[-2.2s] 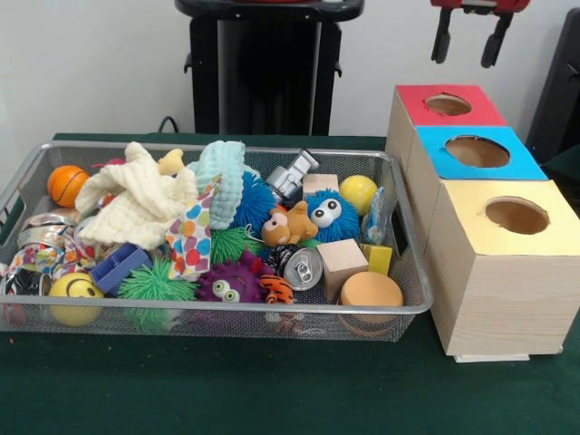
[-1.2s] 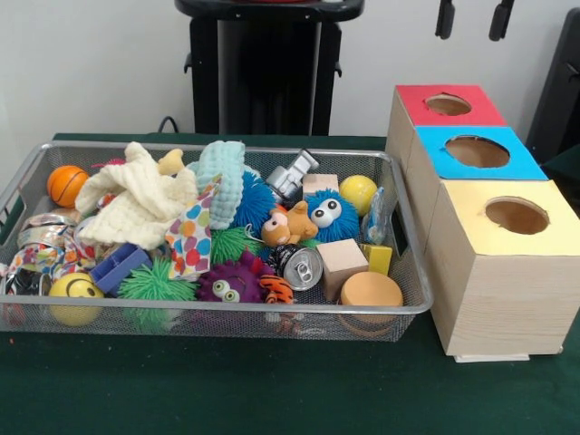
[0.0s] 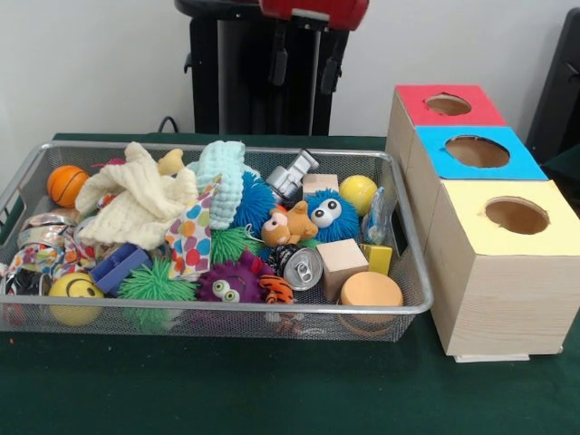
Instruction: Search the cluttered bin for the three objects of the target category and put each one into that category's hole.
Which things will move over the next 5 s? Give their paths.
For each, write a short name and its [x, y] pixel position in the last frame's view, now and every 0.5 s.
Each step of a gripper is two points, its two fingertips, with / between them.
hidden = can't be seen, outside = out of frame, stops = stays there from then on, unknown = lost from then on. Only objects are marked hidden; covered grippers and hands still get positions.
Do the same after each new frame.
gripper: [319, 90]/[281, 84] [366, 102]/[330, 99] [371, 129]/[337, 127] [340, 147]/[308, 146] [354, 143]/[322, 142] [423, 137]/[393, 138] [404, 156]/[373, 158] [379, 174]/[348, 175] [391, 182]/[361, 184] [396, 186]/[367, 189] [395, 186]/[367, 189]

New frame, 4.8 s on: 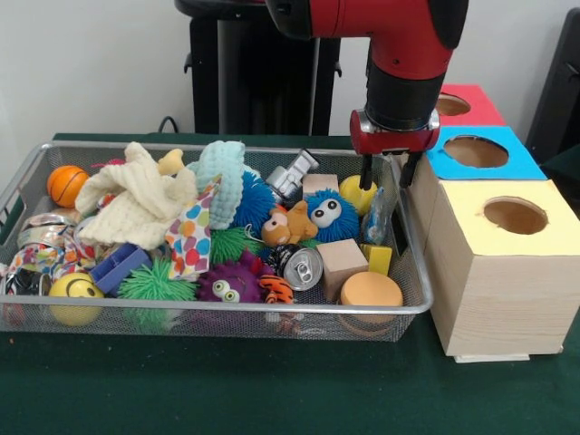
gripper: [395, 186]/[367, 189] [394, 186]/[365, 189] [377, 187]/[347, 189] [373, 187]/[343, 189] [392, 190]/[363, 193] [393, 193]/[364, 196] [391, 193]/[363, 196] [389, 195]/[360, 197] [364, 200]/[334, 201] [353, 215]/[322, 216] [374, 224]/[344, 226]

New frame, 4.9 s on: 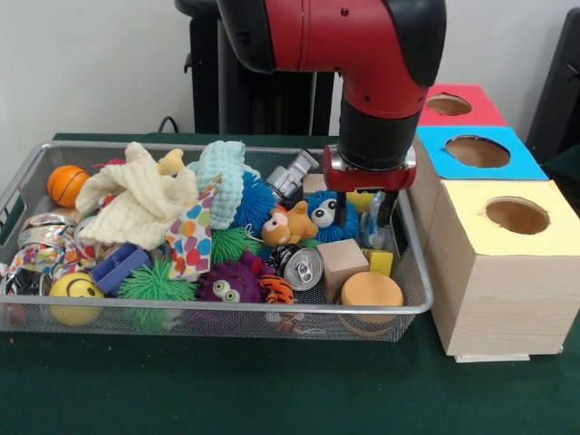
gripper: [371, 225]/[340, 227] [378, 221]/[348, 223] [373, 218]/[342, 219] [370, 218]/[339, 219] [370, 218]/[339, 220] [372, 218]/[342, 220] [381, 216]/[351, 218] [382, 229]/[354, 231] [382, 235]/[353, 237] [383, 240]/[354, 242] [382, 241]/[353, 242]

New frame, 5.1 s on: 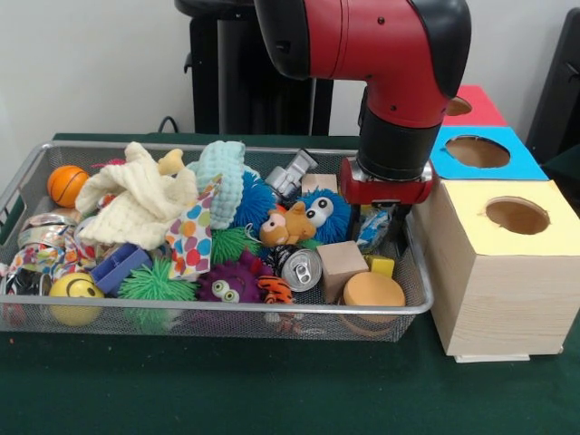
blue spiky ball with eyes: [325, 215] [325, 215] [318, 212] [312, 212] [314, 209] [327, 215] stops
orange wooden cylinder: [373, 303] [373, 303] [362, 303] stops
gripper: [382, 241]/[353, 242] [382, 240]/[353, 242] [353, 257]/[353, 257] [336, 258]/[336, 258] [333, 224]/[333, 224] [326, 161]/[323, 161] [333, 163]/[302, 159] [324, 173]/[294, 170] [342, 177]/[313, 175] [360, 164]/[332, 163] [357, 174]/[330, 173]

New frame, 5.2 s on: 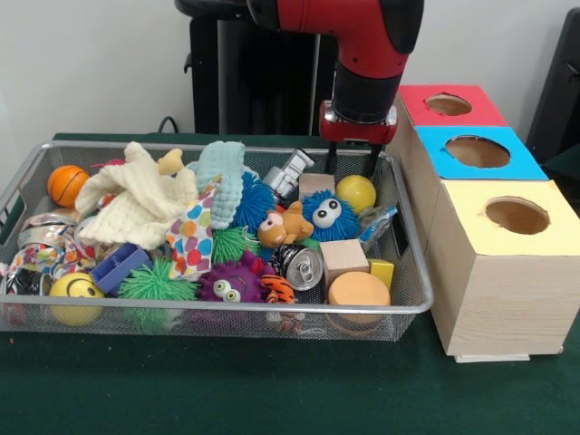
gripper: [358, 174]/[331, 173] [367, 174]/[341, 173] [370, 168]/[343, 167] [374, 171]/[347, 170] [376, 183]/[348, 182] [380, 188]/[351, 186] [383, 190]/[354, 189] [390, 190]/[360, 188] [391, 194]/[361, 192] [389, 205]/[359, 203] [385, 216]/[354, 214]

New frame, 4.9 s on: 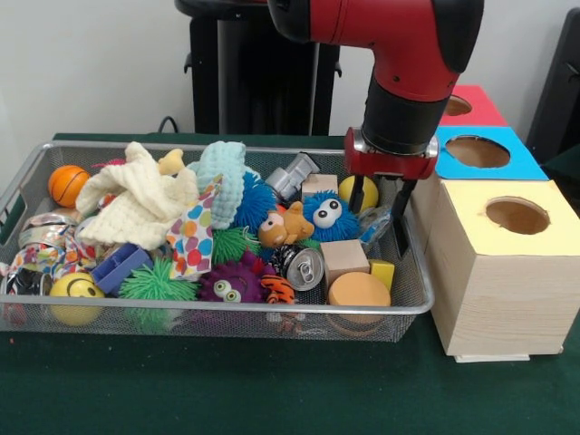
crushed plastic bottle with blue label: [375, 225] [375, 225] [375, 226] [374, 229] [373, 230] [373, 230] [365, 234] [362, 236] stops
blue spiky ball with eyes: [330, 217] [330, 217] [330, 217] [328, 217] [328, 217] [328, 216] [319, 215] stops
yellow block: [381, 274] [381, 274] [381, 274] [381, 274] [381, 274] [381, 274] [381, 282] stops
gripper: [386, 213]/[355, 212] [384, 215]/[353, 213] [383, 209]/[353, 207] [382, 215]/[352, 213] [380, 216]/[351, 215] [384, 211]/[353, 210] [365, 246]/[336, 244] [366, 251]/[336, 249] [365, 253]/[336, 251] [372, 238]/[342, 237] [369, 239]/[339, 237]

